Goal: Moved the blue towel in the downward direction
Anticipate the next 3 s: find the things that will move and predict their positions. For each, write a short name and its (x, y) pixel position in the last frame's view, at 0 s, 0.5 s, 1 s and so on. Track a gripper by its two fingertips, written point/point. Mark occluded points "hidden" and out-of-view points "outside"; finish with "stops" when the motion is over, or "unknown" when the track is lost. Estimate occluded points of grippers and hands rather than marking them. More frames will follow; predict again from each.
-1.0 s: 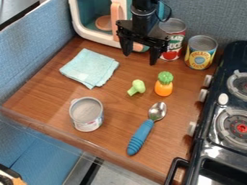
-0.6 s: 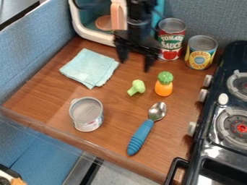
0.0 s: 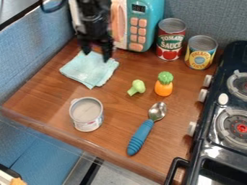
light blue towel: (90, 68) (90, 68) (90, 68) (81, 78) (60, 92) (47, 99) (46, 100)
robot gripper: (86, 54)/(106, 62) (82, 57)/(100, 65) (84, 59)/(100, 67) (74, 68)/(92, 76) (54, 80)/(72, 88) (40, 86)/(59, 94) (39, 87)/(60, 93)

